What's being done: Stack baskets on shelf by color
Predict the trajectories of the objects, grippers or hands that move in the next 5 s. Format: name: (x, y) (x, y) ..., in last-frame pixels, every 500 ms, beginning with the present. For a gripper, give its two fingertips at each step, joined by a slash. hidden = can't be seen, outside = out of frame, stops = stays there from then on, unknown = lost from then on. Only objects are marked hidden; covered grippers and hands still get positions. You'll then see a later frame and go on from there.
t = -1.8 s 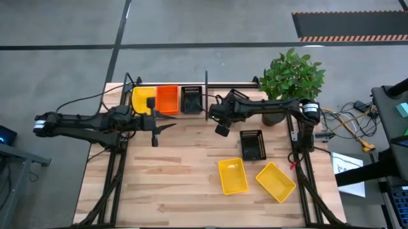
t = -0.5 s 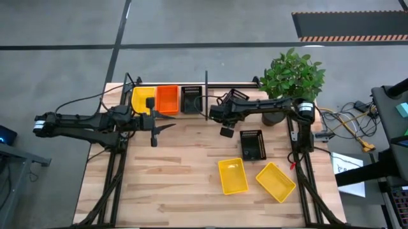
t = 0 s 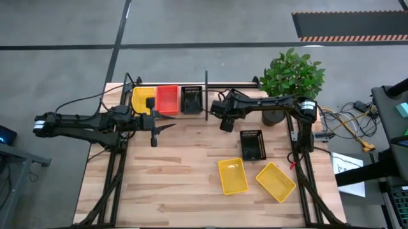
black plastic basket: (233, 105) (232, 106) (231, 108) (226, 121) (212, 142) (191, 121) (185, 100) (190, 97) (192, 99) stops
robot's left gripper: (174, 117)/(174, 122) (174, 117)/(174, 122) (174, 117)/(174, 122) (174, 117)/(174, 122) (174, 118)/(174, 122) (166, 116)/(167, 120) (161, 114)/(162, 119) stops
robot's right gripper: (227, 116)/(230, 108) (227, 120)/(229, 113) (228, 120)/(228, 120) (230, 134)/(230, 134) (219, 155)/(219, 155) (198, 139)/(198, 139) (188, 114)/(188, 114) (196, 109)/(196, 109) (195, 111)/(195, 110) (195, 112)/(195, 108) (201, 124)/(201, 121)

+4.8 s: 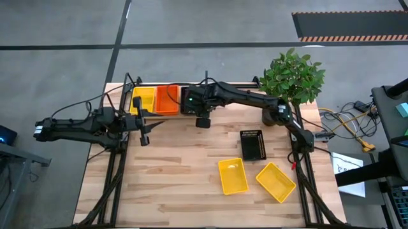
yellow plastic basket: (233, 176) (233, 176) (233, 176) (233, 176) (233, 176) (233, 176) (233, 176) (233, 176) (232, 176) (229, 172) (225, 168)
robot's left gripper: (161, 114)/(162, 119) (164, 113)/(165, 117) (169, 116)/(169, 121) (189, 137)/(188, 141) (195, 145)/(194, 149) (192, 143)/(191, 147) (192, 143)/(191, 148) (182, 136)/(182, 141) (182, 137)/(181, 141) (183, 137)/(182, 142) (186, 141)/(185, 145)
robot's right gripper: (199, 112)/(199, 108) (211, 152)/(210, 150) (220, 165)/(220, 164) (229, 165)/(229, 163) (231, 172)/(231, 170) (231, 181)/(231, 173) (229, 181)/(229, 179) (226, 169)/(226, 169) (222, 163)/(222, 163) (212, 153)/(212, 153) (220, 158)/(220, 158)

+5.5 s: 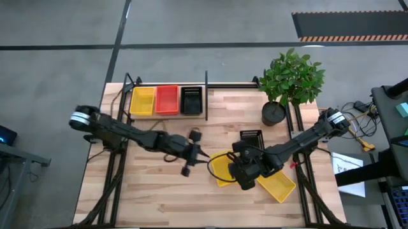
yellow plastic basket: (224, 168) (226, 168) (223, 168) (213, 162) (205, 158) (205, 157) (204, 154) (199, 147) (193, 140) (166, 111) (143, 97)
robot's left gripper: (210, 157)/(209, 161) (220, 163)/(220, 163) (217, 159)/(217, 159) (203, 145)/(203, 145) (209, 167)/(209, 167) (211, 177)/(210, 182) (212, 170)/(210, 179) (210, 172)/(210, 175) (194, 161)/(194, 161) (165, 125)/(165, 125) (145, 109)/(145, 109)
robot's right gripper: (231, 165)/(231, 165) (233, 153)/(233, 153) (238, 148)/(238, 148) (238, 148)/(238, 148) (238, 148)/(238, 148) (238, 149)/(238, 149) (239, 149)/(239, 149) (239, 149)/(239, 149) (237, 150)/(237, 150) (235, 152)/(235, 152) (234, 151)/(234, 151)

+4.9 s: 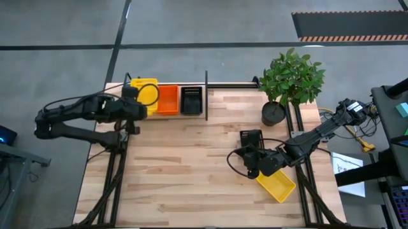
robot's left gripper: (147, 109)/(147, 109) (143, 113)/(143, 113) (145, 109)/(145, 109) (144, 105)/(144, 105) (146, 106)/(146, 106) (147, 105)/(146, 106) (147, 101)/(147, 104) (153, 102)/(153, 103) (154, 107)/(154, 107) (153, 108)/(153, 108) (150, 111)/(150, 111)

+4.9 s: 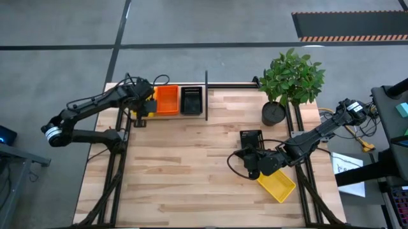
robot's left gripper: (150, 111)/(150, 111) (151, 107)/(151, 107) (153, 110)/(153, 110) (153, 108)/(153, 108) (167, 103)/(167, 103) (168, 106)/(168, 106) stops
robot's right gripper: (234, 153)/(234, 153) (234, 153)/(234, 153) (234, 153)/(234, 153) (234, 153)/(234, 153) (233, 153)/(233, 153) (231, 152)/(231, 146) (235, 152)/(235, 146) (246, 158)/(247, 152) (252, 165)/(253, 159) stops

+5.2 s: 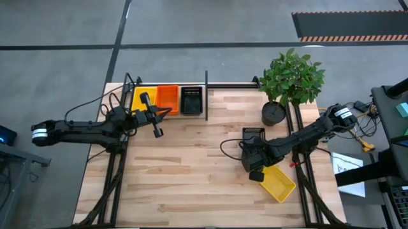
black plastic basket: (254, 143) (254, 140) (254, 140) (245, 141) (231, 138) (216, 120) (203, 105) (189, 104) (188, 103) (188, 103) (185, 100)
robot's left gripper: (170, 107)/(170, 107) (170, 107)/(170, 107) (170, 107)/(170, 107) (155, 102)/(155, 102) (135, 101)/(135, 101) (120, 104)/(120, 104) (121, 105)/(121, 105) (140, 108)/(140, 108) (166, 109)/(166, 109) (170, 117)/(170, 117) (168, 125)/(168, 125)
robot's right gripper: (251, 166)/(251, 161) (249, 160)/(249, 155) (251, 158)/(252, 152) (247, 158)/(247, 157) (230, 155)/(230, 155) (218, 138)/(218, 138) (204, 123)/(204, 123) (191, 117)/(191, 117) (192, 113)/(192, 113) (191, 115)/(191, 115) (188, 114)/(188, 114)

